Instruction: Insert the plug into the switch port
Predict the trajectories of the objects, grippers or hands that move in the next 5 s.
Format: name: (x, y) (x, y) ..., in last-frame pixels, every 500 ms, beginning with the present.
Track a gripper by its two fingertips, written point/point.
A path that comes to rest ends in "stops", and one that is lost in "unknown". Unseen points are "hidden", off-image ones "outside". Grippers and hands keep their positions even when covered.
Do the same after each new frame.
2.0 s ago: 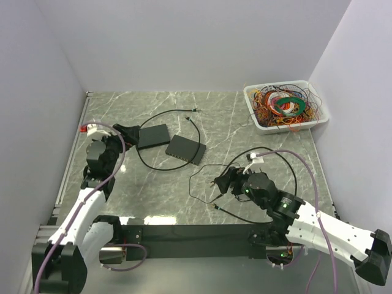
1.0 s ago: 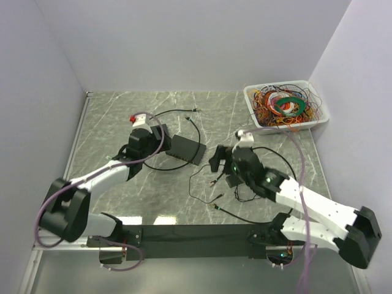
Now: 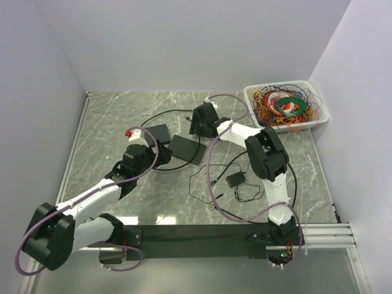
black ethernet cable: (170, 140) (168, 140) (167, 174) (171, 203) (171, 210) (171, 213) stops
robot's left gripper: (155, 155)/(171, 151) (156, 156)/(172, 153) (152, 150)/(164, 150) (155, 158)/(164, 162) (161, 160)/(166, 170) (164, 164)/(165, 168) (164, 167)/(164, 168) (163, 163)/(165, 169) (166, 161)/(166, 161) (169, 159)/(169, 159) (172, 164)/(172, 164)
robot's right gripper: (191, 132)/(203, 134) (195, 132)/(195, 132) (185, 160)/(185, 160) (192, 175)/(192, 175) (187, 188)/(187, 188) (186, 190)/(186, 190) (187, 190)/(187, 190) (187, 191)/(187, 191) (185, 193)/(190, 188) (180, 185)/(196, 173) (177, 180)/(188, 171)

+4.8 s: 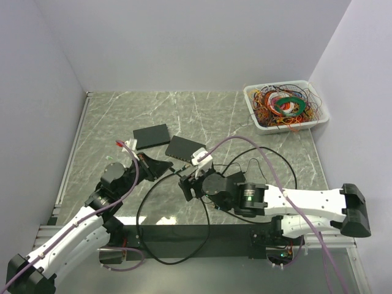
black ethernet cable: (174, 214) (174, 215) (174, 216) (175, 216) (175, 216) (175, 216) (175, 216) (174, 217) (176, 221) (181, 214) (176, 201)
robot's left gripper: (171, 163)/(171, 163) (173, 165)/(173, 165) (174, 166)/(174, 166) (175, 165)/(175, 165) (175, 165)/(175, 165) (175, 166)/(176, 166) (176, 166)/(176, 166) (176, 166)/(176, 166) (172, 167)/(178, 166) (160, 148)/(170, 145) (159, 150)/(167, 147)
robot's right gripper: (179, 182)/(195, 171) (175, 179)/(186, 170) (173, 173)/(182, 166) (173, 177)/(181, 171) (173, 177)/(180, 172) (174, 175)/(179, 171) (174, 174)/(178, 171) (174, 175)/(177, 172) (181, 176)/(181, 176) (213, 169)/(213, 169) (210, 154)/(210, 154)

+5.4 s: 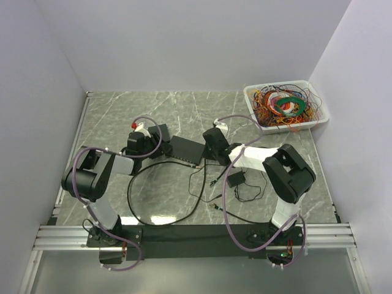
black ethernet cable: (169, 190) (175, 190) (186, 199) (185, 206) (180, 212) (179, 211) (180, 210) (175, 213) stops
black network switch with ports: (186, 149) (186, 150) (179, 157) (178, 156) stops
robot's left gripper: (164, 149)/(171, 146) (174, 161)/(181, 160) (168, 161)/(177, 158) (158, 151)/(173, 147) (167, 149)/(179, 148) (168, 151)/(180, 151) (169, 151)/(180, 151) (168, 150)/(179, 150) (168, 146)/(180, 145) (171, 149)/(182, 149) (170, 148)/(181, 149)
robot's right gripper: (206, 153)/(206, 153) (207, 145)/(208, 145) (197, 136)/(198, 136) (206, 157)/(207, 157) (195, 166)/(196, 165) (197, 164)/(197, 164) (204, 165)/(205, 165) (183, 174)/(184, 174) (190, 172)/(190, 172) (188, 170)/(189, 170) (186, 171)/(187, 171)

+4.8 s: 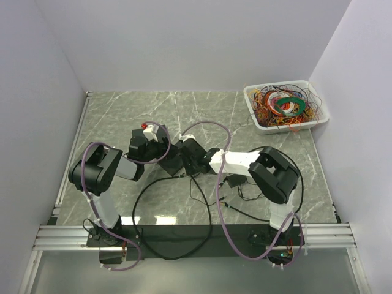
black ethernet cable: (174, 214) (173, 214) (174, 214) (175, 213) (178, 212) (183, 212) (186, 212) (186, 211) (186, 206) stops
black network switch with ports: (175, 157) (175, 157) (176, 157) (178, 157) (180, 156) (183, 156) (183, 156) (182, 154) (177, 151) (172, 151) (172, 151)
robot's left gripper: (171, 148)/(181, 149) (171, 148)/(181, 149) (172, 148)/(181, 151) (177, 148)/(186, 152) (178, 148)/(185, 151) (180, 148)/(186, 151) (182, 147)/(187, 150) (183, 145)/(187, 148) (171, 143)/(179, 144) (161, 139)/(176, 139) (158, 138)/(174, 137)
robot's right gripper: (188, 171)/(188, 170) (186, 171)/(187, 171) (187, 170)/(188, 170) (191, 170)/(191, 170) (193, 168)/(194, 168) (196, 167)/(196, 167) (196, 167)/(197, 166) (195, 165)/(196, 165) (190, 158)/(190, 158) (181, 152)/(191, 148) (202, 152)/(215, 148)

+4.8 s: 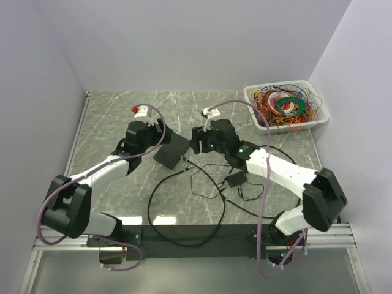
robot's left gripper: (156, 132)/(172, 131) (167, 166)/(181, 166) (166, 177)/(181, 178) (162, 178)/(177, 179) (162, 178)/(178, 179) (162, 178)/(178, 179) (162, 178)/(177, 179) (171, 163)/(182, 167) (180, 175)/(187, 180) (181, 174)/(185, 177) (183, 174)/(185, 175)
robot's right gripper: (190, 143)/(203, 138) (216, 158)/(230, 156) (219, 173)/(226, 172) (222, 187)/(227, 187) (220, 188)/(225, 188) (219, 187)/(220, 187) (225, 177)/(226, 177) (212, 162)/(212, 162) (193, 170)/(193, 170) (186, 179)/(186, 179) (184, 182)/(185, 181)

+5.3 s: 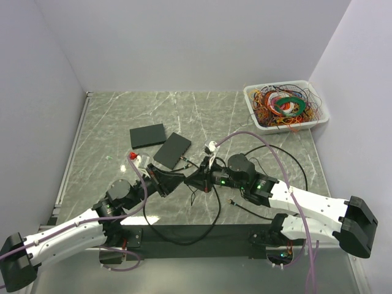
robot's left gripper: (184, 175)/(185, 176) (184, 175)/(184, 175) (183, 174)/(183, 174) (183, 174)/(183, 174) (184, 174)/(184, 174) (184, 174)/(184, 174) (183, 174)/(183, 174) (183, 175)/(183, 175) (178, 172)/(185, 176) (165, 159)/(181, 159) (158, 151)/(172, 148)
robot's right gripper: (184, 180)/(185, 180) (184, 180)/(186, 177) (186, 180)/(191, 173) (184, 183)/(187, 178) (184, 182)/(185, 180) (183, 181)/(185, 180) (183, 181)/(184, 180) (182, 182)/(183, 181) (189, 176)/(190, 176) (212, 166)/(212, 166) (203, 157)/(203, 157)

